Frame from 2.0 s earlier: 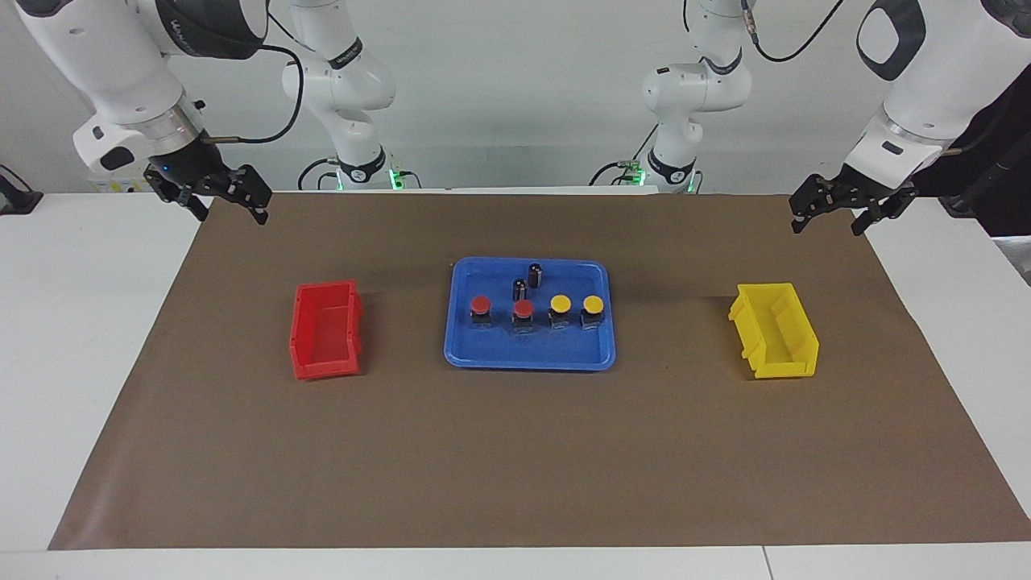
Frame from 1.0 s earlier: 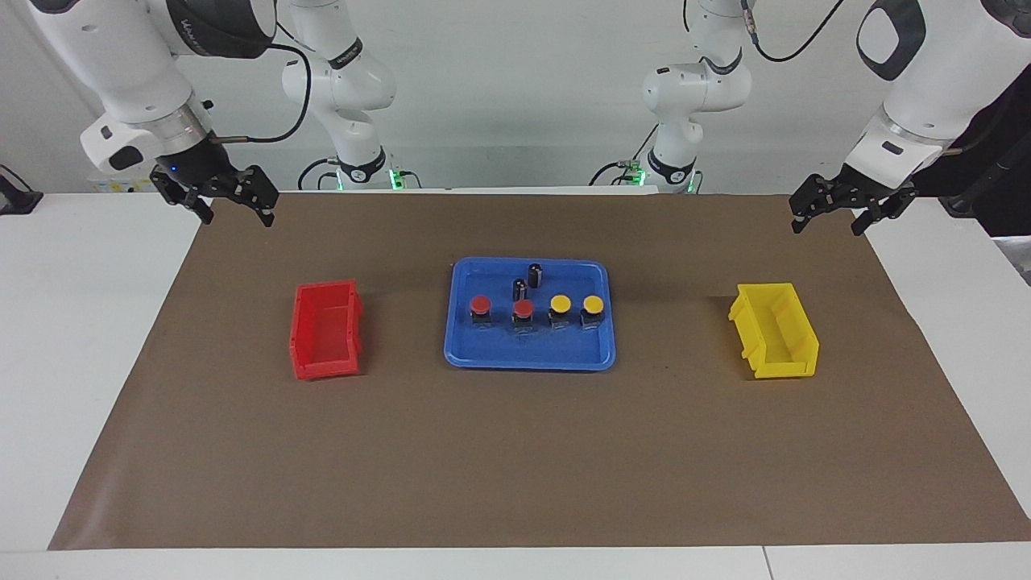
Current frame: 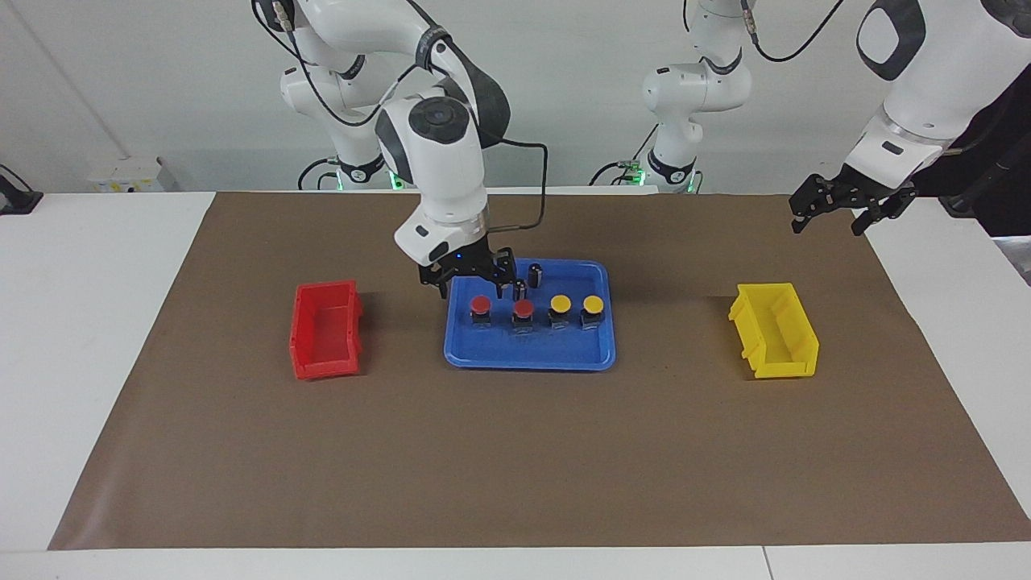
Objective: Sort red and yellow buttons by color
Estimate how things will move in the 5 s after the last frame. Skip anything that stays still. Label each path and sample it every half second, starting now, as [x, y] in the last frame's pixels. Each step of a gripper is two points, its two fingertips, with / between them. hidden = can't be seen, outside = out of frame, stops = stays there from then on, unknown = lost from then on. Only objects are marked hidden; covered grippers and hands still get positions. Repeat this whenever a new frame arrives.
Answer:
red button: [480, 311] [480, 311] [480, 311] [478, 310] [436, 304] [309, 302] [322, 311] stops
robot's left gripper: [800, 229]/[855, 231] [800, 229]/[855, 231] [800, 229]/[855, 231] [800, 229]/[855, 231] [800, 229]/[855, 231] [774, 231]/[830, 234] [626, 270]/[675, 271] [588, 304]/[627, 304] [580, 304]/[616, 304] [583, 307]/[608, 307] [586, 307]/[605, 307]
robot's right gripper: [453, 300]/[502, 300] [459, 307]/[502, 306] [468, 308]/[504, 307] [470, 312]/[497, 311] [429, 307]/[450, 306] [293, 303]/[315, 301] [310, 311]/[331, 309] [319, 310]/[338, 308] [313, 308]/[332, 306] [306, 308]/[337, 305] [289, 293]/[328, 287]

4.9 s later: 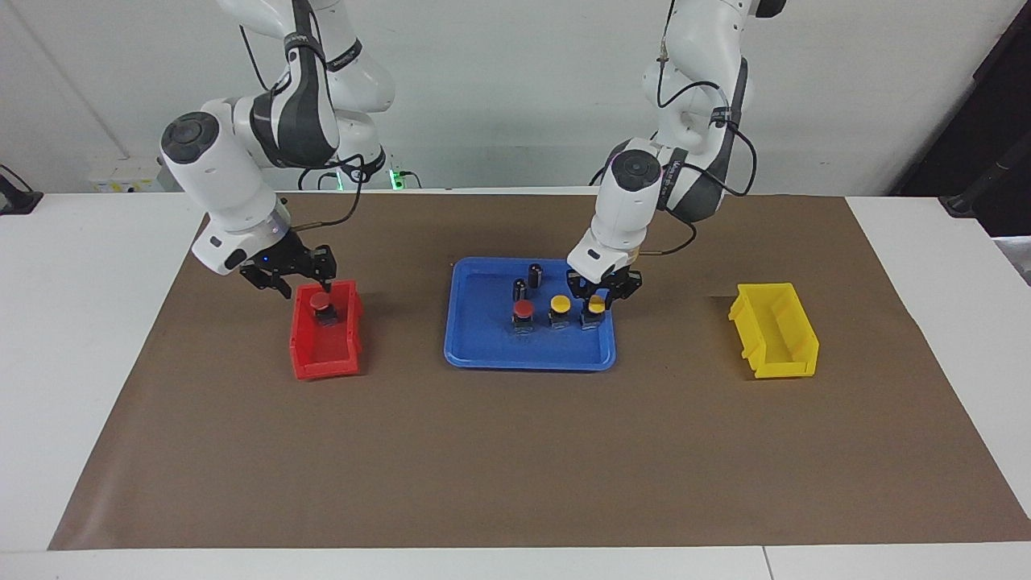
red button: [524, 316] [524, 316] [524, 316] [524, 316] [524, 316] [523, 316] [513, 317] [363, 316] [319, 337] stops
yellow button: [594, 311] [610, 301] [715, 300] [779, 307] [782, 309] [770, 311] stops
robot's left gripper: [585, 308]/[604, 308] [608, 290]/[628, 289] [712, 292]/[734, 292] [804, 296]/[825, 297] [779, 302]/[799, 303] [765, 308]/[784, 310] [764, 308]/[783, 310] [762, 309]/[790, 312] [777, 284]/[819, 287] [623, 275]/[673, 276] [541, 305]/[585, 305]
robot's right gripper: [290, 295]/[327, 290] [352, 298]/[401, 292] [466, 297]/[514, 295] [498, 309]/[542, 306] [502, 313]/[539, 311] [506, 314]/[535, 312] [501, 315]/[521, 314] [341, 313]/[365, 311] [305, 334]/[328, 330] stops

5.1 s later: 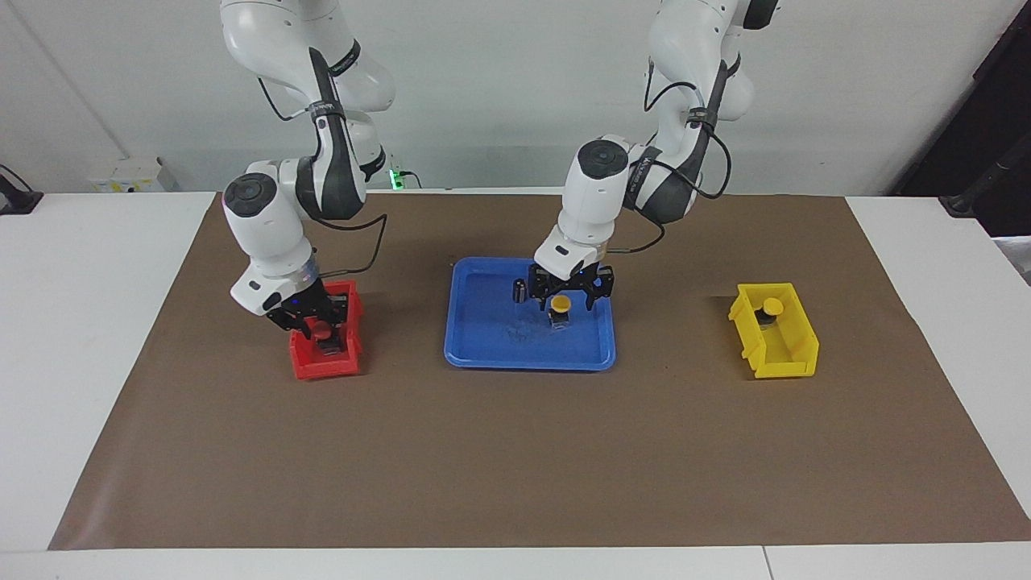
yellow button: [559, 311] [559, 311] [559, 314] [608, 309] [750, 317] [777, 320] [781, 328] [784, 336] [780, 343] stops
robot's left gripper: [543, 309]/[585, 308] [540, 306]/[573, 306] [548, 311]/[567, 310] [594, 306]/[614, 304] [751, 310]/[772, 311] [778, 312]/[797, 316] [782, 320]/[801, 323] [783, 329]/[801, 332] [774, 339]/[792, 342] [772, 339]/[795, 343] [777, 340]/[800, 344]
robot's right gripper: [310, 337]/[334, 334] [272, 305]/[320, 300] [235, 245]/[293, 241] [198, 230]/[258, 230] [192, 228]/[252, 229] [169, 214]/[230, 218] stops

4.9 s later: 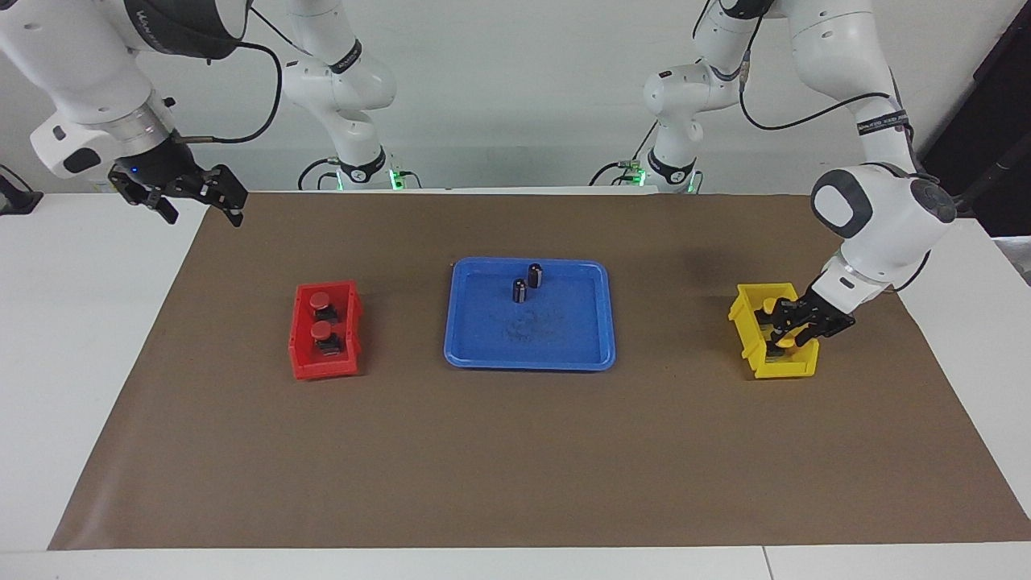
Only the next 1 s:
robot's left gripper: [776, 340]/[799, 344] [793, 327]/[828, 333] [809, 274]/[863, 285]

